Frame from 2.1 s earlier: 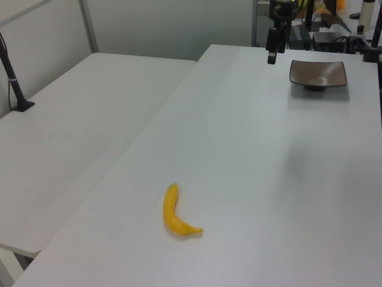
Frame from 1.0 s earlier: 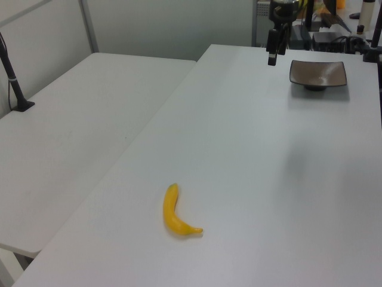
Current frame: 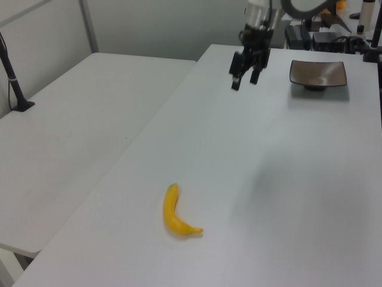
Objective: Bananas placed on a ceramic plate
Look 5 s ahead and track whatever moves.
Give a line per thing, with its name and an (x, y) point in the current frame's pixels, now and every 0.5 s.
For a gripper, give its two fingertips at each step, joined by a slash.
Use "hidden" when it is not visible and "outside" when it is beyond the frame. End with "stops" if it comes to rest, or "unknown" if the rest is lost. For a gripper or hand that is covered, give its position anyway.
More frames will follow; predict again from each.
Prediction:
yellow banana: (175, 215) (175, 215) (175, 215) (175, 215) (175, 215) (175, 215) (175, 209) (177, 188) (204, 166) (223, 133) (247, 107)
gripper: (252, 85)/(235, 90) (229, 130)/(206, 133) (207, 167)/(180, 167) (194, 184)/(165, 182) (187, 203)/(158, 202) (175, 211)/(159, 212) (170, 209)/(160, 209) (170, 186)/(161, 187) (201, 170)/(194, 175) (221, 133)/(217, 139) (245, 111)/(244, 116)

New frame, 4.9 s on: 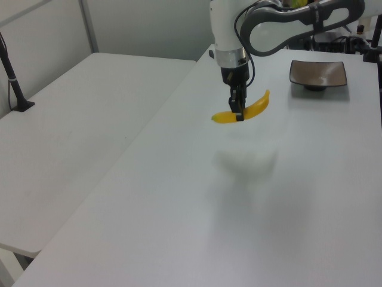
yellow banana: (243, 112) (262, 84) (279, 69) (294, 61) (305, 63) (312, 74) stops
gripper: (242, 116)/(240, 121) (261, 87)/(260, 92) (279, 71)/(278, 75) (297, 61)/(296, 65) (305, 62)/(304, 67) (312, 59)/(311, 68) (307, 55)/(302, 67) (295, 51)/(286, 59) (275, 53)/(266, 62) (268, 64)/(261, 74) (268, 79)/(263, 92)

